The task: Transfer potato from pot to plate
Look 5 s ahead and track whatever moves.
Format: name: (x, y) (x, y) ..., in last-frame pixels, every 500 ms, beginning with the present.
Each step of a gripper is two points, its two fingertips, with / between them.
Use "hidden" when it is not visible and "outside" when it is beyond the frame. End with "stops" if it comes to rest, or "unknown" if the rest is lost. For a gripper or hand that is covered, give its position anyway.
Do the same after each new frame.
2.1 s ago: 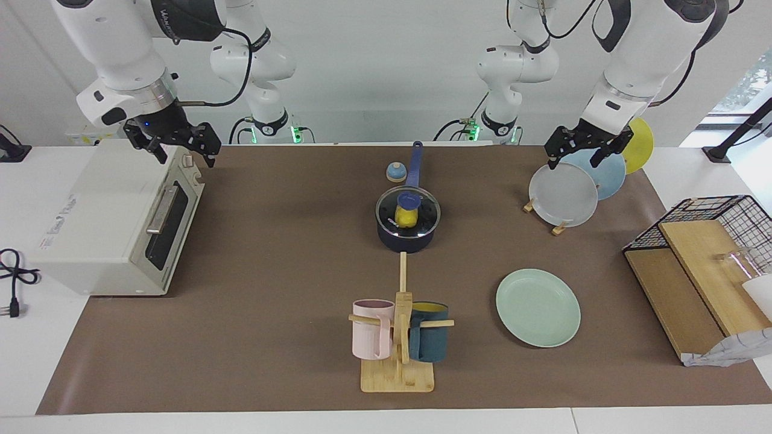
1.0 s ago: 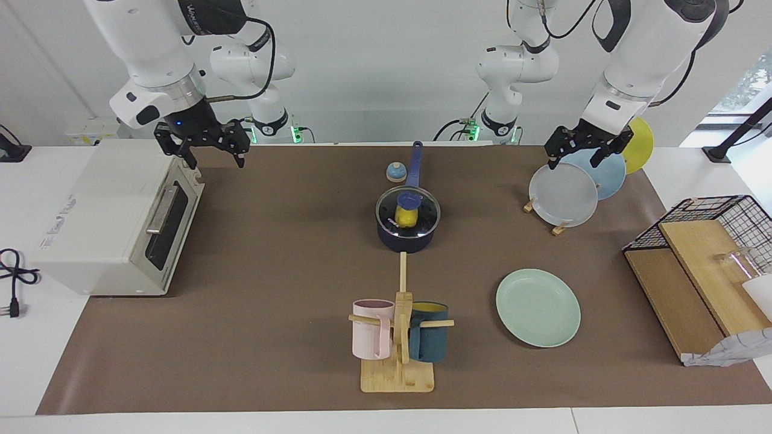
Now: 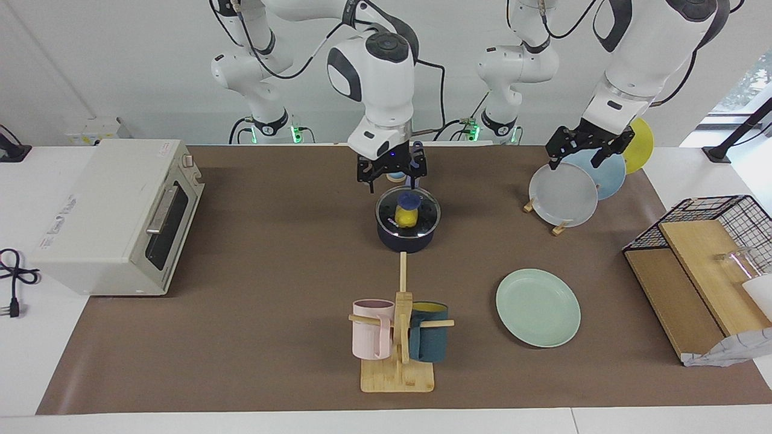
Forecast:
glass lid with blue knob: (408, 211) (408, 211) (408, 211) (404, 211) (367, 220) (289, 248) (256, 255) stops
robot's left gripper: (555, 168)/(594, 165) (558, 172)/(598, 169) (564, 177)/(604, 174) (571, 179)/(610, 176) (563, 180)/(602, 177) (466, 179)/(503, 180) (394, 198)/(427, 199) (394, 209)/(426, 210) (390, 214)/(421, 214) (386, 217)/(416, 216) (391, 219)/(411, 218)
robot's right gripper: (388, 197)/(424, 194) (399, 204)/(432, 201) (395, 204)/(426, 201) (398, 205)/(420, 203) (355, 211)/(380, 207) (258, 245)/(284, 239) (241, 249)/(265, 245) (242, 248)/(267, 244) (216, 226)/(254, 221) (186, 165)/(230, 164) (171, 163)/(215, 164)

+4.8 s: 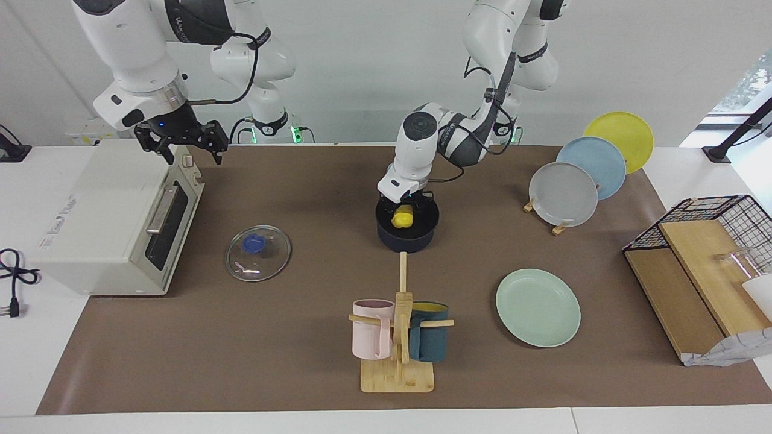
yellow potato: (403, 216) (403, 216) (441, 210) (512, 249) (533, 289) (531, 298) stops
robot's left gripper: (391, 218)/(412, 218) (392, 218)/(412, 218) (432, 209)/(455, 206) (508, 245)/(531, 241) (524, 295)/(546, 291) (520, 300)/(542, 297) (518, 299)/(547, 295) (556, 245)/(594, 240) (566, 173)/(606, 168) (557, 177)/(596, 173) (557, 163)/(598, 160)

